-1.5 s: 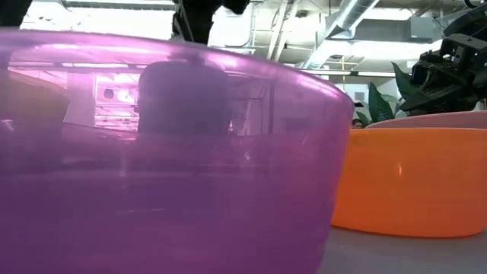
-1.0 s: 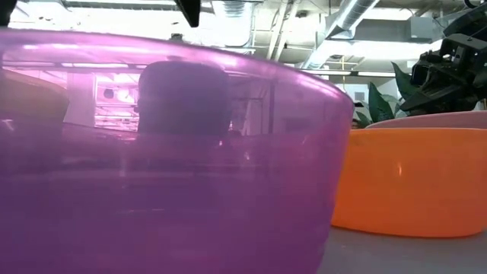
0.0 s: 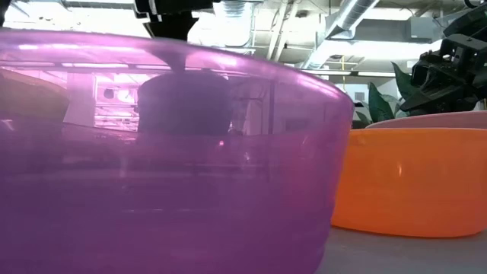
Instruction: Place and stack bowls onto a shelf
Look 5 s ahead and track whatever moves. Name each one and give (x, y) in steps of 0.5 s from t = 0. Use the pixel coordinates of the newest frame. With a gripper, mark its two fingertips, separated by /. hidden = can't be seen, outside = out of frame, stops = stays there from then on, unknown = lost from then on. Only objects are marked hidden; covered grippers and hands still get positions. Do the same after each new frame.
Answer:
robot's left gripper: (183, 75)/(183, 75) (225, 51)/(225, 51) (304, 35)/(305, 34) (326, 22)/(336, 11) (339, 4)/outside (338, 1)/outside (372, 34)/(389, 15) (371, 46)/(389, 28) (360, 57)/(379, 40) (368, 91)/(388, 76) (364, 126)/(386, 114)

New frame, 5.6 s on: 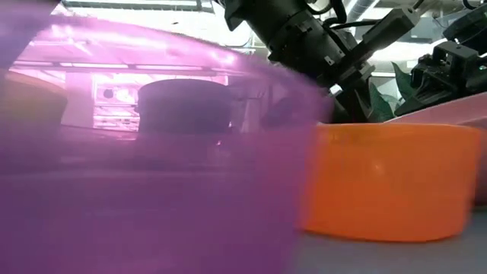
translucent purple bowl: (148, 150) (132, 149) (122, 148) stops
orange plastic bowl: (377, 181) (366, 181) (358, 181) stops
pink ribbed bowl: (454, 149) (453, 79) (452, 32) hidden (237, 2) (225, 6) (213, 10) (197, 12) (187, 21) (191, 49) (187, 77)
robot's left gripper: (376, 139)/(378, 138) (384, 124)/(384, 123) (391, 11)/(391, 11) outside outside outside (205, 7)/(205, 7) (183, 29)/(183, 29) (163, 27)/(163, 26) (167, 66)/(167, 65) (166, 83)/(166, 83)

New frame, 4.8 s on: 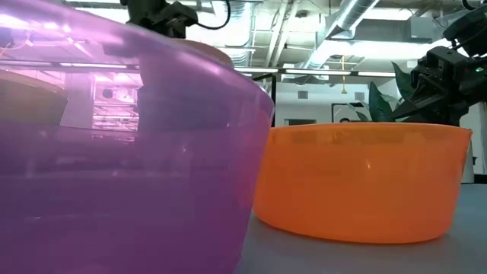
pink ribbed bowl: (187, 71) (187, 87) (186, 91) (184, 96) stops
robot's left gripper: (164, 78)/(164, 78) (167, 89)/(167, 89) (166, 91)/(173, 88) (174, 73)/(186, 66) (208, 7)/outside outside outside outside outside outside outside
robot's right gripper: (396, 117)/(399, 129) (396, 117)/(399, 129) (396, 117)/(399, 129) (396, 117)/(399, 129) (397, 117)/(399, 129) (397, 117)/(400, 129) (405, 95)/(404, 106) (402, 32)/(402, 32) (484, 77)/(484, 78) outside outside

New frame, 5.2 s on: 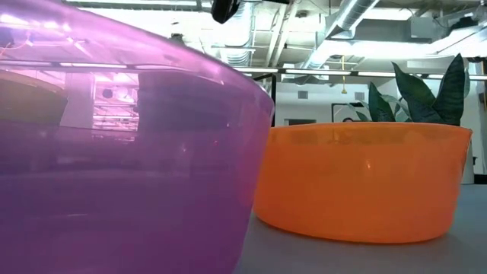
terracotta ribbed bowl: hidden hidden (470, 148) (462, 149) (447, 151) (433, 153) stops
robot's left gripper: outside (288, 5)/outside (281, 14)/outside (279, 16)/outside (279, 18)/outside (299, 25)/(313, 4) (307, 35)/(321, 15) (322, 9)/outside outside (316, 28)/outside (316, 91)/(341, 68)
robot's right gripper: outside outside outside (379, 161)/(379, 161) (357, 78)/(357, 79) (426, 22)/(425, 24) (482, 40)/(479, 46) outside/(483, 26) outside outside outside

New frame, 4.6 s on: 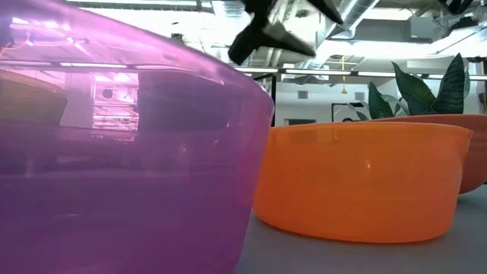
terracotta ribbed bowl: (430, 153) (430, 153) (430, 153) (430, 153) (430, 153) (430, 153) (430, 153) (431, 153) (435, 144) (432, 69) hidden
robot's left gripper: (316, 46)/(338, 17) (311, 94)/(337, 72) outside outside outside (379, 105)/(410, 90) (349, 130)/(377, 124) (349, 159)/(376, 154) (369, 153)/(369, 153) (383, 105)/(383, 105) (380, 14)/(380, 14)
robot's right gripper: outside outside outside outside outside outside/(442, 2) stops

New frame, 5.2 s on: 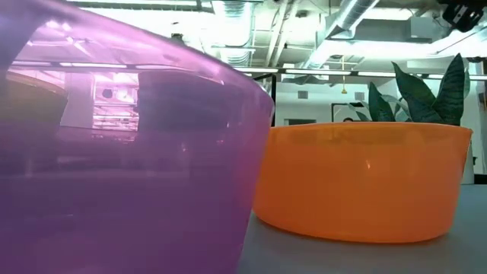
terracotta ribbed bowl: hidden hidden (230, 3) (211, 11) (198, 39) (190, 65) (186, 87) stops
robot's left gripper: outside outside outside (182, 15)/(182, 15) (181, 62)/(181, 62) (171, 81)/(171, 81) (174, 81)/(182, 79) (175, 60)/(186, 52) (197, 45)/(197, 44) (202, 38)/(202, 38) outside
robot's right gripper: outside/(441, 3) outside/(439, 4) outside/(432, 7) (436, 1)/(432, 9) (435, 7)/(433, 14) stops

